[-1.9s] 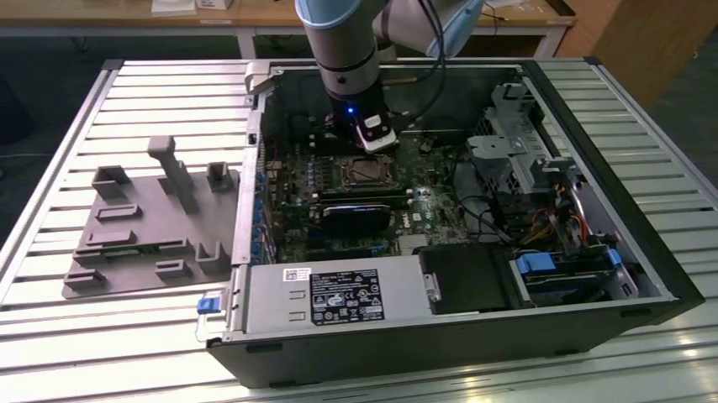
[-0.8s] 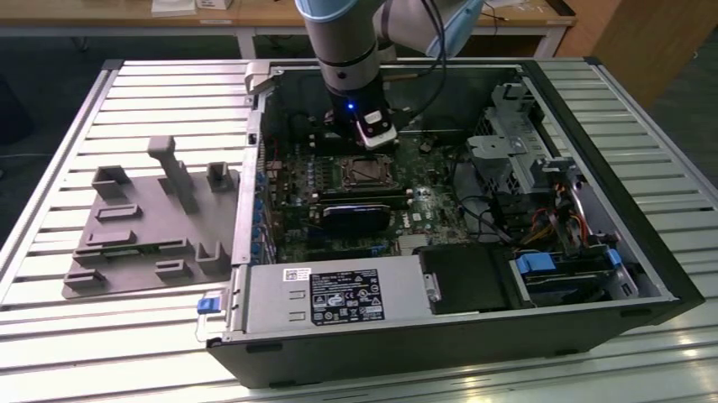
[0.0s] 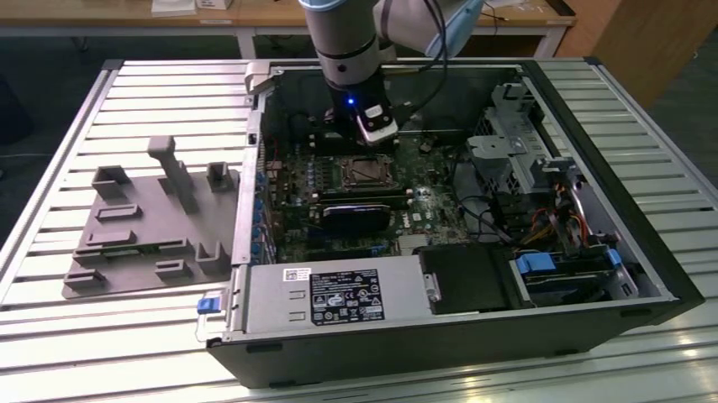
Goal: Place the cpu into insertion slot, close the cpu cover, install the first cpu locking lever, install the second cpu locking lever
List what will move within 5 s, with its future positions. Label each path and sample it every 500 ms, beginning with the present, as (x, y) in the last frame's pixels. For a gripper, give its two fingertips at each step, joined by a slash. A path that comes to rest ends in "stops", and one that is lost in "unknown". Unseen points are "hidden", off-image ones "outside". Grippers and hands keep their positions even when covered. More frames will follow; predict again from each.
gripper: (371, 157)/(371, 157) (372, 163)/(372, 163) (374, 168)/(373, 168) (374, 168)/(374, 168) (372, 169)/(372, 169) (368, 171)/(368, 171) stops

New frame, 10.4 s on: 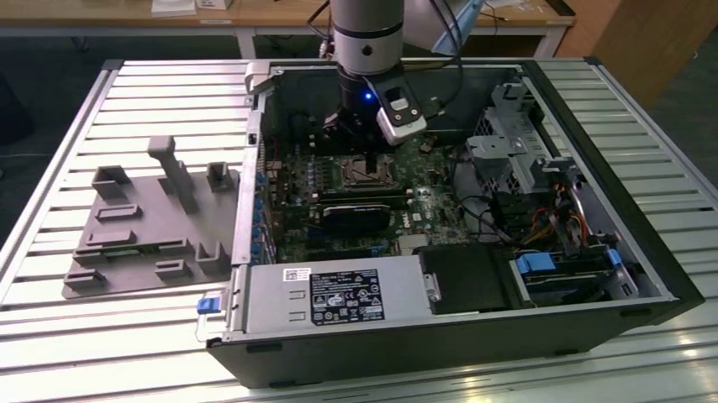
gripper: (371, 176)/(371, 176) (372, 179)/(372, 179) (372, 181)/(372, 181) (371, 179)/(371, 179) (370, 180)/(370, 180) (369, 180)/(369, 180) (367, 181)/(367, 181) (365, 183)/(365, 183) (362, 185)/(362, 185) stops

